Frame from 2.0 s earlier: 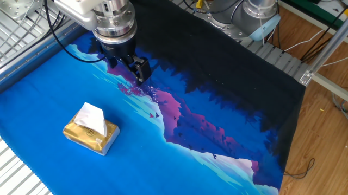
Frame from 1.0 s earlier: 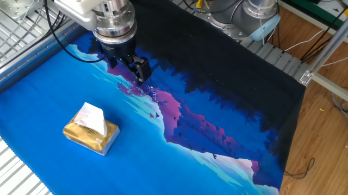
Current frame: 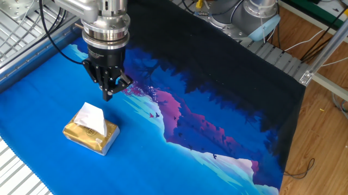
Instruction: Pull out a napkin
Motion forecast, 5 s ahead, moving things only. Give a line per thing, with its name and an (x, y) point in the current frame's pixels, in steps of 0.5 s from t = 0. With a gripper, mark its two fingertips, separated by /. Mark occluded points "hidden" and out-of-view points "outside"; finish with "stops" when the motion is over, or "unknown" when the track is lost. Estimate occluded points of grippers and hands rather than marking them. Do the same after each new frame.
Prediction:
gripper: (107, 97)/(107, 97) (112, 97)/(112, 96) (105, 99)/(104, 99) (113, 98)/(113, 98) (131, 94)/(131, 94) (136, 89)/(135, 89) (135, 98)/(134, 98) (134, 104)/(133, 104) (130, 100)/(130, 100) (140, 96)/(132, 96) (144, 95)/(139, 94)

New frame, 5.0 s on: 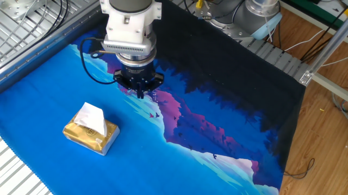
gripper: (144, 95)/(139, 94) (133, 100)/(126, 100) (109, 109)/(94, 110) (99, 116)/(80, 118) (107, 107)/(88, 111) (108, 107)/(92, 112) (106, 112)/(91, 116) (103, 113)/(91, 117) (96, 115)/(95, 116) stops

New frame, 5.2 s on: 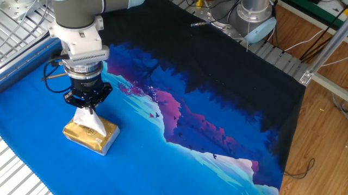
white napkin: (90, 119) (89, 117) (88, 116) (89, 116) (92, 115) (93, 113) (95, 110) (97, 108) (99, 105) (102, 101) (113, 92)
gold tissue pack: (91, 133) (91, 133) (91, 133) (91, 133) (92, 133) (93, 132) (93, 131) (95, 129) stops
gripper: (93, 112)/(93, 112) (92, 107)/(91, 107) (92, 106)/(91, 106) (92, 103)/(92, 103) (93, 101)/(93, 101) (93, 99)/(93, 99) (95, 94)/(95, 94) (97, 89)/(97, 89) (99, 83)/(99, 83) (101, 78)/(101, 78) (109, 69)/(109, 69)

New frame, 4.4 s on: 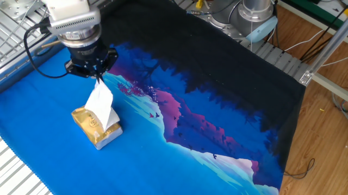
white napkin: (100, 103) (111, 94) (122, 85) (130, 74) (130, 71) (120, 73) (117, 74) (118, 77) (115, 92) (110, 115) (90, 139)
gripper: (101, 79)/(100, 79) (107, 72)/(107, 72) (117, 60)/(117, 60) (125, 47)/(125, 48) (123, 44)/(122, 44) (114, 45)/(114, 45) (112, 46)/(111, 46) (111, 49)/(111, 49) (115, 59)/(114, 59) (115, 87)/(114, 87) (93, 108)/(93, 108)

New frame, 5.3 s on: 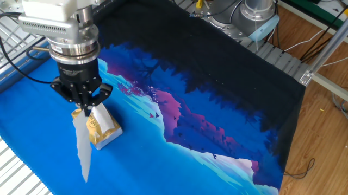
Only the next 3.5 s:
white napkin: (83, 143) (86, 147) (88, 140) (93, 155) (97, 167) stops
gripper: (87, 112)/(87, 112) (94, 119)/(75, 116) (97, 118)/(59, 113) (92, 121)/(53, 117) (92, 123)/(53, 119) (90, 122)/(75, 120) (92, 115)/(91, 115) (93, 112)/(92, 112)

